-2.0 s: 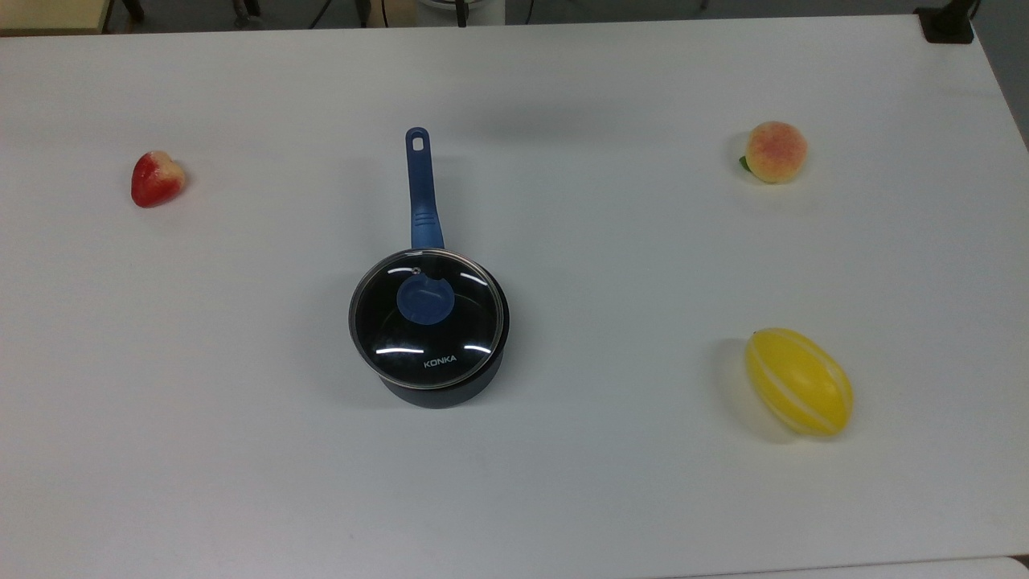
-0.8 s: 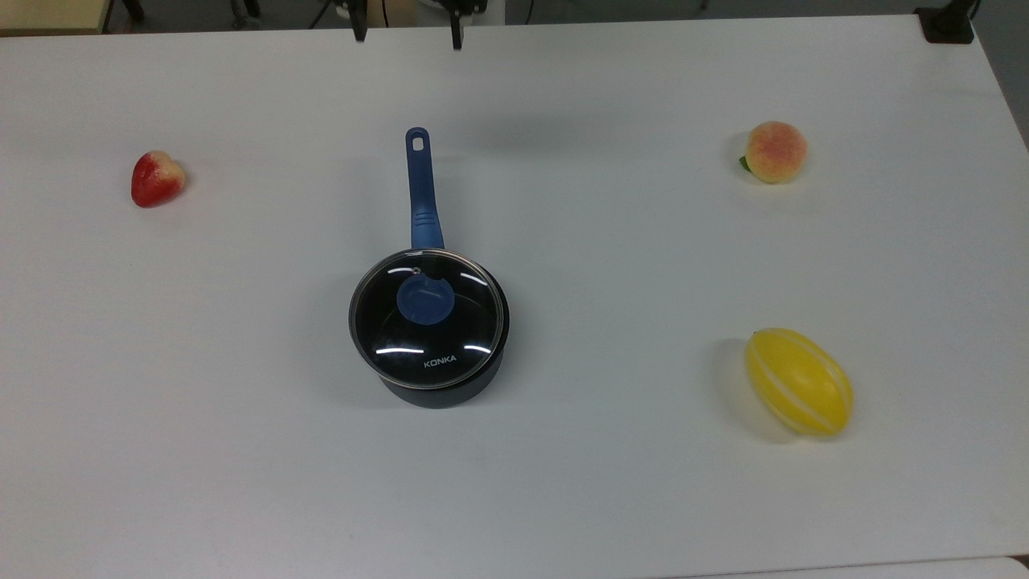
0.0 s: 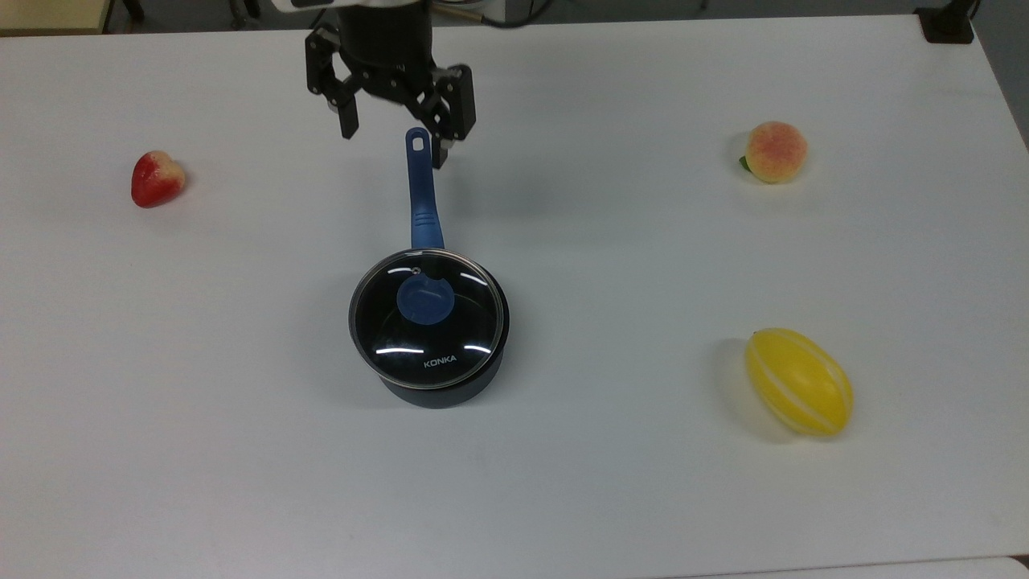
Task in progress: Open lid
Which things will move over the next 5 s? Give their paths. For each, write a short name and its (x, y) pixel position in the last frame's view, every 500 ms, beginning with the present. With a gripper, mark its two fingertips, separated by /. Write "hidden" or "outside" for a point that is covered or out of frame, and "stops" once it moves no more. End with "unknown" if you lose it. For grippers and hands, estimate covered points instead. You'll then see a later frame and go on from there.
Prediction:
glass lid with blue knob: (426, 318) (426, 318) (426, 318) (426, 318) (426, 318) (426, 318) (440, 320) (435, 320) (429, 314) (416, 259) (411, 151)
gripper: (354, 133)/(436, 158) (362, 194)/(440, 223) (359, 249)/(436, 279) (367, 289)/(443, 318) (381, 297)/(455, 324) (393, 303)/(462, 327) (403, 311)/(450, 328) (399, 311)/(447, 327) (390, 302)/(440, 319) (374, 244)/(428, 262) (364, 134)/(420, 148)

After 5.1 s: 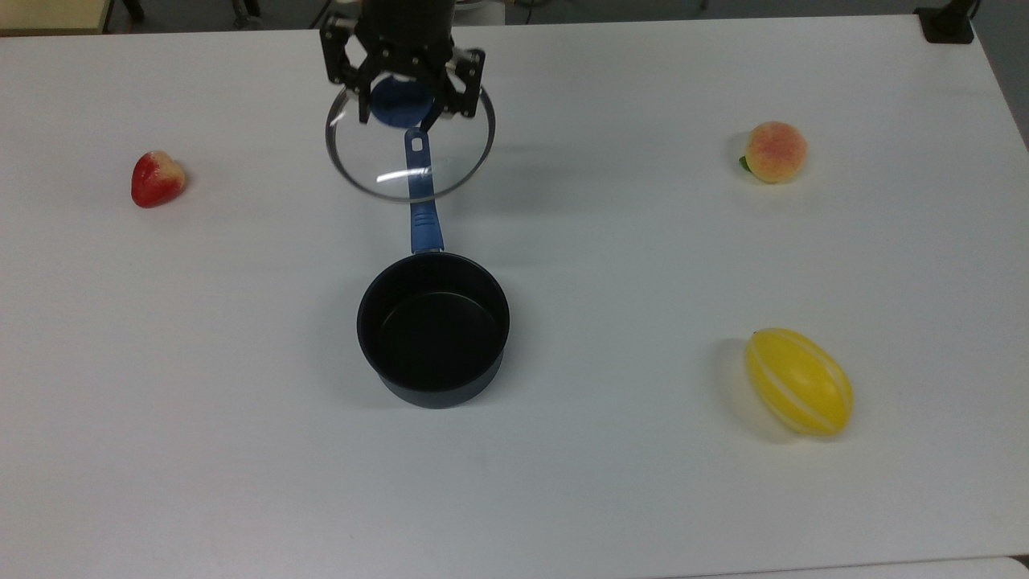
glass lid with blue knob: (410, 134) (468, 72) (511, 40) (513, 70) (507, 104) (493, 135) (473, 154) stops
gripper: (368, 118)/(424, 132) (434, 61)/(486, 69) (486, 30)/(530, 33) (490, 67)/(532, 67) (488, 102)/(529, 101) (470, 140)/(510, 139) (443, 153)/(483, 153) (442, 156)/(482, 156) (434, 151)/(489, 151) (460, 126)/(524, 133) (479, 58)/(556, 73)

